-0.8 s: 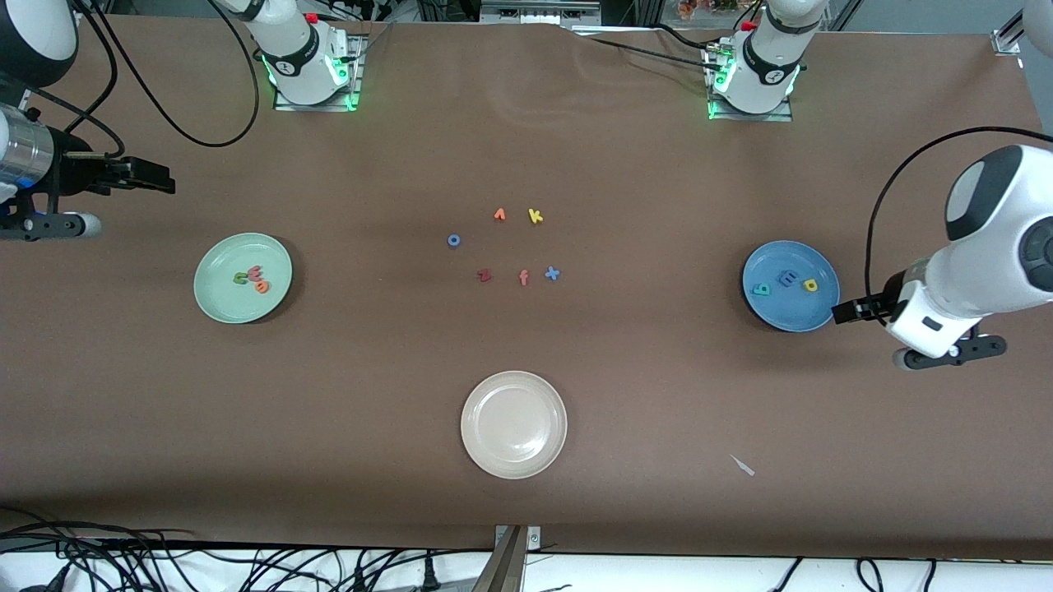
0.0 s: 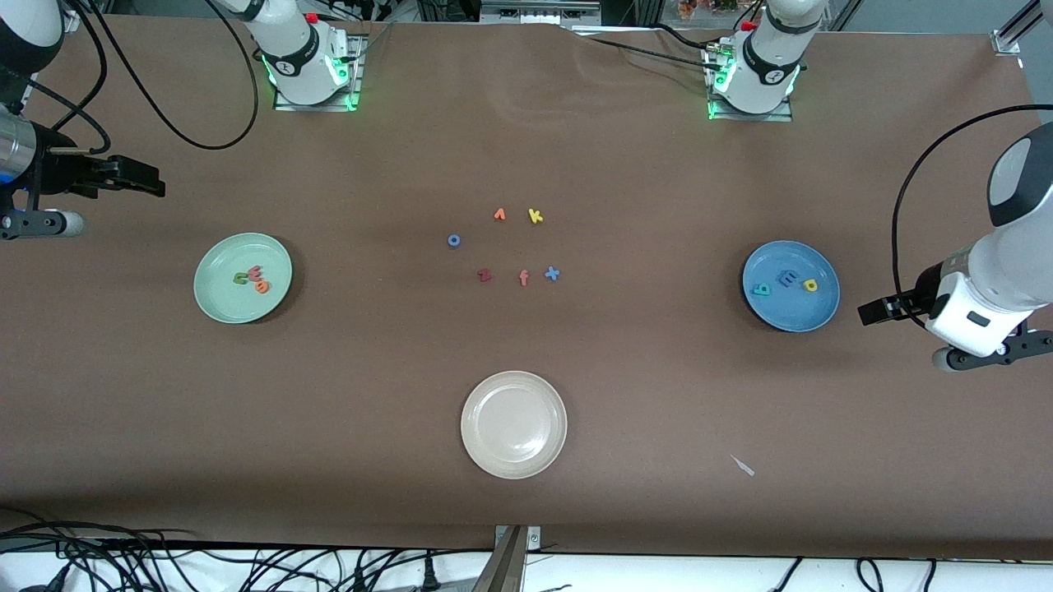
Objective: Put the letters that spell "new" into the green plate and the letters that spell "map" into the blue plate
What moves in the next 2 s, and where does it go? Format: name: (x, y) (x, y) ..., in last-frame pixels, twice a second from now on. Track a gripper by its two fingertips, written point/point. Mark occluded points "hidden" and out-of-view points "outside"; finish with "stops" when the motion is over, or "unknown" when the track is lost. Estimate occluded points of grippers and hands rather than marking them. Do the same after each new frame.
robot's left gripper: (865, 317)/(923, 304) (866, 327)/(928, 314) (864, 314)/(923, 306) (855, 301)/(913, 297) (855, 291)/(912, 290)

